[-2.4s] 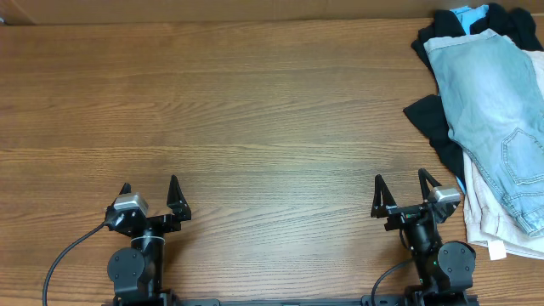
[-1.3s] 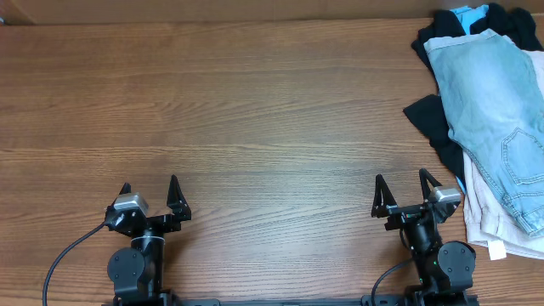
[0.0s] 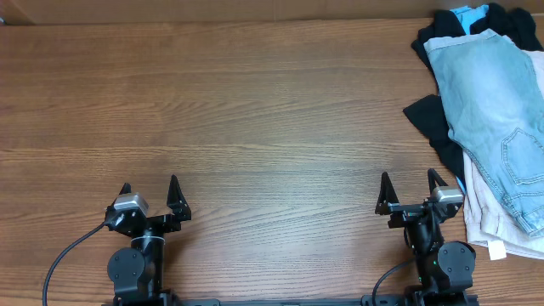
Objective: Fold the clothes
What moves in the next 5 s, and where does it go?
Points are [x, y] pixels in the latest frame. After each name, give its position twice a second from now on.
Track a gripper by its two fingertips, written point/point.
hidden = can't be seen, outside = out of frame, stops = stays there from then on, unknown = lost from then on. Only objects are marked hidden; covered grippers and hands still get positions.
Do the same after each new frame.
light blue denim shorts: [498, 126] [498, 126] [498, 126] [498, 126] [498, 126] [498, 126] [498, 126] [498, 126] [498, 125] [497, 124] [472, 117]
robot's left gripper: [131, 184]/[174, 177] [131, 184]/[174, 177] [134, 177]/[178, 174] [108, 149]/[161, 146] [102, 77]/[155, 71] [129, 87]/[173, 78] [132, 85]/[175, 77] [139, 89]/[179, 79] [143, 89]/[182, 80] [144, 87]/[180, 78] [144, 84]/[178, 76]
robot's right gripper: [385, 173]/[429, 170] [386, 173]/[431, 170] [387, 172]/[432, 170] [435, 156]/[497, 157] [439, 110]/[505, 110] [391, 102]/[440, 101] [538, 113]/outside outside outside outside [486, 126]/[487, 127]

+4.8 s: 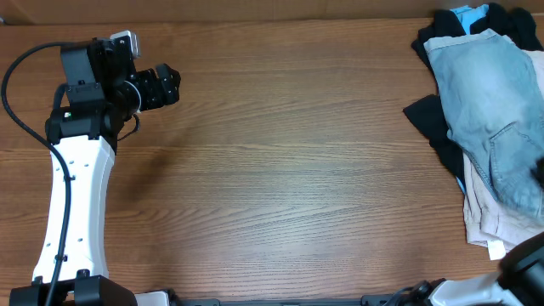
light blue denim shorts: [496, 122] [435, 109] [365, 123] [319, 132] [319, 132] [319, 132] [313, 127] [275, 117] [265, 115] stops
robot's left gripper: [144, 84]/[178, 76] [144, 85]/[179, 77] [137, 86]/[175, 77] [159, 100]/[196, 93] [195, 124]/[227, 125] [198, 139]/[216, 141] [204, 141]/[205, 141] [149, 85]/[154, 85] [132, 97]/[171, 98] [171, 155]/[210, 148] [185, 201]/[215, 186]
robot's right gripper: [538, 167]/[538, 168] [358, 114]/[360, 114] [260, 159]/[278, 155] [343, 115]/[370, 123] [360, 113]/[390, 123] [361, 112]/[394, 123] [362, 112]/[395, 122] [363, 111]/[396, 122] [360, 109]/[400, 121] [365, 111]/[407, 123] [365, 111]/[407, 123]

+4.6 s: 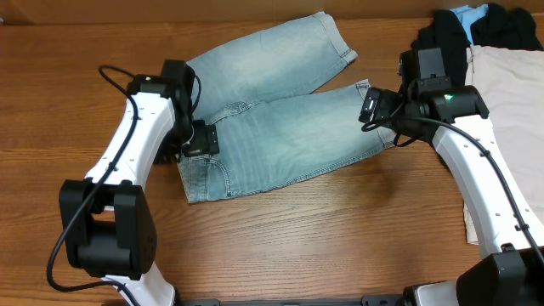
light blue denim shorts: [265, 115] [265, 115] [264, 116] [258, 118] [251, 120] [251, 120] [250, 120] [247, 114] [259, 119] [261, 132] [255, 143]
robot's left gripper: [174, 164]/[213, 155] [186, 206]/[215, 190] [196, 206]/[212, 195] [191, 200]/[192, 199] [173, 199]/[174, 198] [173, 199]/[174, 198] [173, 200]/[174, 199] [161, 189]/[162, 188] [145, 149]/[147, 148] [139, 156]/[140, 155] [159, 179]/[160, 178]
robot's right gripper: [365, 111]/[407, 123] [366, 111]/[407, 123] [366, 111]/[407, 123] [367, 125]/[406, 140] [354, 170]/[379, 184] [355, 176]/[373, 185] [360, 181]/[365, 183] [377, 163]/[378, 163] [405, 140]/[407, 140] [415, 146]/[416, 147] [385, 106]/[386, 106]

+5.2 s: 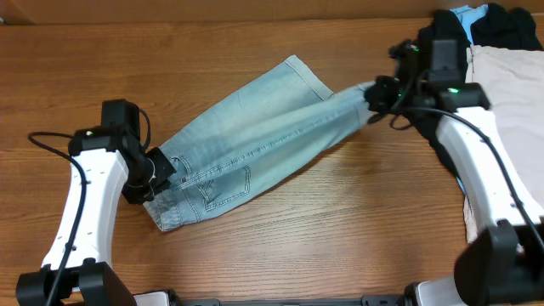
light blue denim shorts: [252, 145] [242, 142] [234, 139] [231, 139] [234, 140] [246, 143] [257, 150] [259, 151] [259, 150] stops
robot's left gripper: [163, 187]/[164, 187] [150, 177]/[151, 177] [109, 173]/[143, 142] [114, 149]/[153, 123] [136, 152]/[174, 131] [146, 143]/[186, 128] [169, 140]/[210, 133] [166, 157]/[185, 155] [171, 155]/[172, 155] [160, 170]/[160, 170] [146, 161]/[147, 161]
robot's right gripper: [365, 92]/[366, 92] [329, 63]/[332, 63] [316, 76]/[351, 74] [310, 99]/[332, 94] [318, 119]/[324, 117] [346, 141]/[347, 141] [360, 172]/[360, 172] [347, 111]/[376, 117] [354, 111]/[361, 112] [366, 88]/[367, 88] [345, 80]/[349, 80]

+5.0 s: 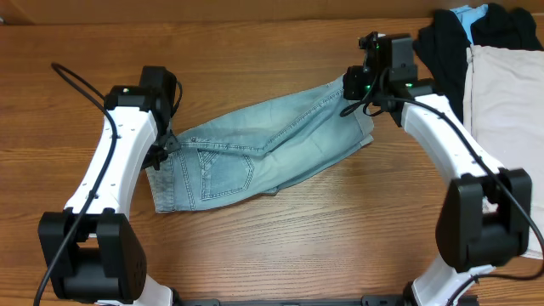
light blue denim shorts: [259, 146] [257, 147] [254, 148] [253, 147] [255, 147] [259, 149] [259, 147] [255, 146] [227, 138] [253, 131] [278, 118]
robot's left gripper: [146, 161]/[147, 161] [160, 144]/[181, 140] [177, 155]/[177, 155] [160, 163]/[160, 163] [162, 163]/[162, 163] [149, 190]/[180, 174] [153, 182]/[178, 169] [159, 158]/[161, 157] [138, 125]/[139, 125] [215, 111]/[215, 111] [267, 82]/[268, 82]
robot's right gripper: [345, 80]/[349, 80] [328, 92]/[364, 94] [289, 140]/[306, 132] [287, 156]/[287, 156] [311, 120]/[313, 119] [311, 118]/[328, 113] [303, 124]/[333, 116] [307, 129]/[339, 122] [304, 125]/[337, 124] [323, 112]/[356, 118] [330, 108]/[363, 116]

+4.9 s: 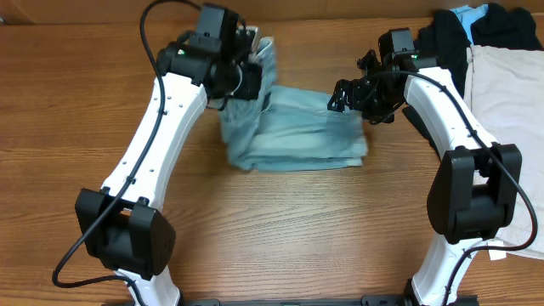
light blue denim shorts: [283, 119] [256, 116] [238, 113] [251, 112] [276, 120] [278, 123] [278, 123] [245, 114] [191, 103] [151, 102] [151, 100]
robot's left gripper: [255, 85]/[256, 85] [243, 80]/[243, 80] [194, 67]/[194, 67] [218, 69]/[218, 69] [298, 83]/[298, 83] [283, 81]/[326, 93] [308, 129]/[331, 159] [309, 134]/[322, 163] [212, 89]/[246, 98] [148, 64]/[179, 53] [141, 71]/[177, 57]
robot's right gripper: [330, 108]/[363, 116] [345, 112]/[348, 113] [329, 118]/[329, 118] [318, 136]/[318, 136] [324, 137]/[324, 137] [391, 78]/[415, 90] [418, 78]/[449, 97] [417, 81]/[448, 100] stops

